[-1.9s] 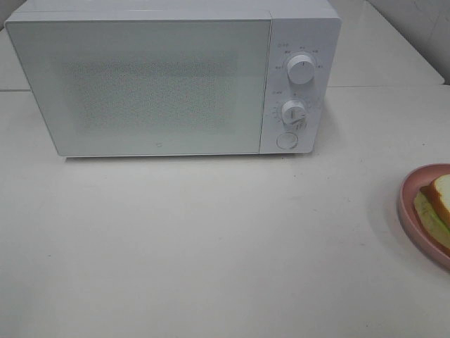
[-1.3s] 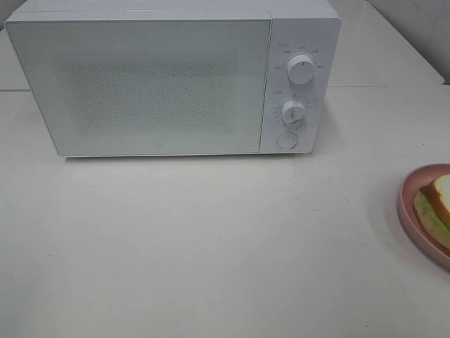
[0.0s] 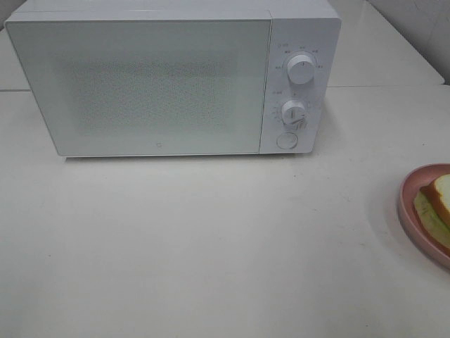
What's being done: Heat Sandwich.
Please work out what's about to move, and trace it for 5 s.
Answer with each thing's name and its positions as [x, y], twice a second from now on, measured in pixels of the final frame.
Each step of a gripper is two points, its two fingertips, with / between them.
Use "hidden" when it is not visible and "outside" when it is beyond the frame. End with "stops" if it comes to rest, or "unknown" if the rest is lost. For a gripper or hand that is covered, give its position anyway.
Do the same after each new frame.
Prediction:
black robot gripper: outside outside [420, 88]/[425, 88] [399, 103]/[406, 103] [362, 128]/[368, 128] [321, 145]/[328, 145] [303, 151]/[309, 151] [306, 144]/[311, 146] [318, 134]/[320, 139] [327, 149]/[328, 155] [319, 163]/[320, 169]

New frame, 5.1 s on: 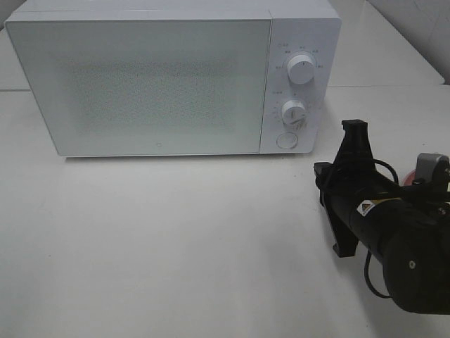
white microwave door: [149, 87] [149, 87] [149, 87] [149, 87] [148, 89] [145, 99] [141, 109] [107, 139] [77, 166] [72, 170] [72, 170]
black robot gripper: [317, 165]/[318, 171] [294, 167]/[295, 172] [297, 152]/[298, 156] [283, 140]/[284, 145] [288, 139]/[289, 144] [287, 139]/[288, 143] [286, 139]/[286, 143] [285, 139]/[286, 143] [285, 138]/[286, 142] [285, 139]/[285, 144] [283, 152]/[284, 157]

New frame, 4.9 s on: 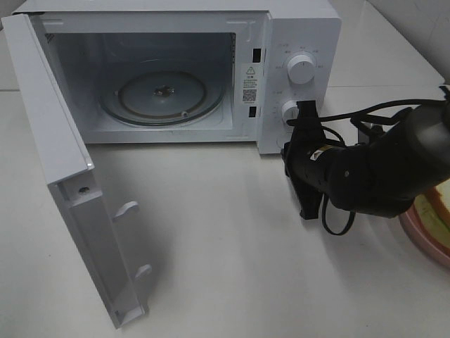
black robot gripper: [285, 149]/[285, 154] [276, 168]/[279, 173] [256, 173]/[285, 199] [328, 241]/[361, 234] [375, 247]/[422, 229] [394, 227]/[437, 211] [386, 239]/[431, 222] [378, 245]/[427, 227] [393, 243]/[426, 228] [409, 241]/[424, 230] [410, 241]/[424, 231]

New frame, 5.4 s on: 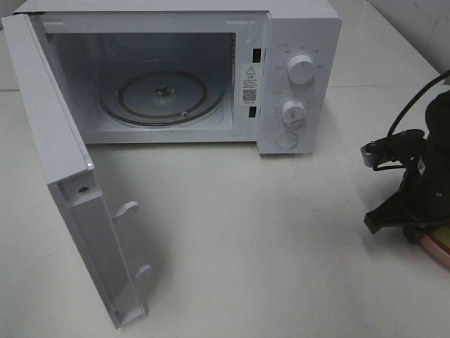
pink plate with sandwich: [449, 219] [449, 217] [449, 206] [449, 197] [442, 199] [423, 202] [386, 201] [342, 189] [293, 178] [277, 173] [265, 170]
black robot gripper: [412, 241]/[424, 232] [418, 246]/[430, 237] [425, 241]/[435, 231] [428, 235]/[437, 226] [416, 231]/[423, 222] [402, 234]/[406, 223] [380, 237]/[383, 224] [354, 225]/[357, 212] [329, 213]/[331, 200] [318, 204]/[320, 192] [314, 195]/[316, 182]

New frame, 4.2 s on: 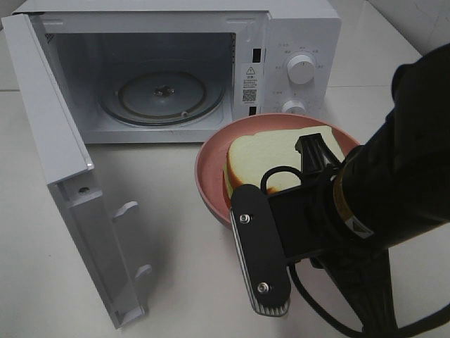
pink plate with sandwich: [283, 175] [272, 172] [261, 169] [259, 165] [244, 160] [214, 148] [188, 139] [174, 131] [162, 115] [166, 105] [160, 94]
black robot gripper: [320, 210]/[323, 197] [316, 201]/[319, 188] [312, 191]/[314, 179] [314, 182]/[316, 170] [297, 177]/[299, 165] [262, 163]/[264, 152] [227, 153]/[229, 142] [205, 144]/[207, 134] [185, 128]/[187, 118] [174, 118]/[175, 109] [162, 111]/[163, 102]

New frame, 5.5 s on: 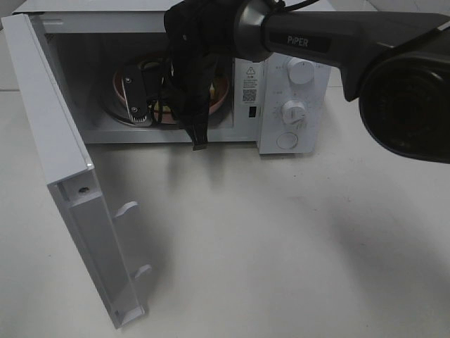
pink plate with sandwich: [171, 90] [169, 85] [164, 84] stops
black robot gripper: [170, 106]/[172, 98] [170, 102]/[171, 94] [167, 102]/[168, 93] [167, 108]/[168, 90] [172, 111]/[172, 86] [176, 114]/[176, 81] [186, 121]/[185, 74] [204, 135]/[204, 61] [224, 148]/[226, 54] [249, 156]/[261, 58] [282, 169]/[306, 74]

